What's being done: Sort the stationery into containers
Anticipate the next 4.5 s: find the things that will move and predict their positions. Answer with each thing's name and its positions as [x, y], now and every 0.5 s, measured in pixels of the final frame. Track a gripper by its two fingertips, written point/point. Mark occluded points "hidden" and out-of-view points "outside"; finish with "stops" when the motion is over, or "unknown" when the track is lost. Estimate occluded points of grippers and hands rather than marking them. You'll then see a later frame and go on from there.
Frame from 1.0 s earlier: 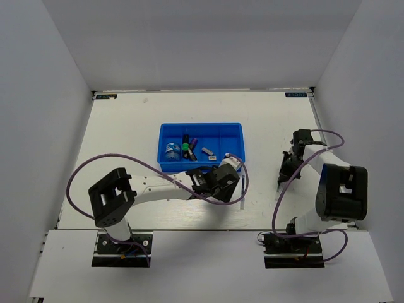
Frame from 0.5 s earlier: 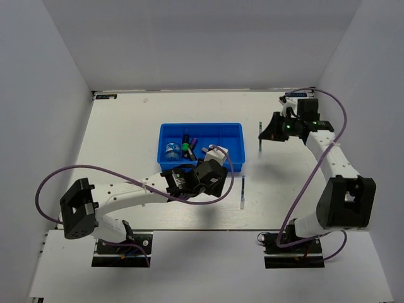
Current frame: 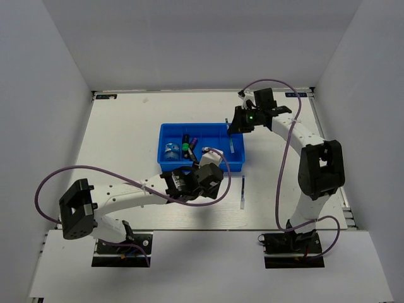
green and clear pen: [229, 136] [234, 147] stops
blue and clear pen: [242, 193] [242, 193] [242, 193] [242, 193] [239, 193] [233, 194] [234, 185] [232, 143] [224, 148] [223, 148]
robot's left gripper: [203, 182]/[216, 188] [215, 185]/[220, 187] [239, 182]/[252, 187] [238, 188]/[245, 189] [240, 187]/[243, 188] [235, 189]/[236, 189] [233, 181]/[234, 181] [231, 137]/[232, 137] [222, 137]/[235, 137] [204, 147]/[225, 154]
robot's right gripper: [228, 132]/[230, 132] [236, 133]/[236, 133] [271, 164]/[271, 164] [279, 163]/[279, 163] [281, 162]/[281, 162] [284, 161]/[284, 161] [279, 160]/[288, 163] [278, 160]/[287, 162] [275, 161]/[287, 163] [273, 162]/[291, 164]

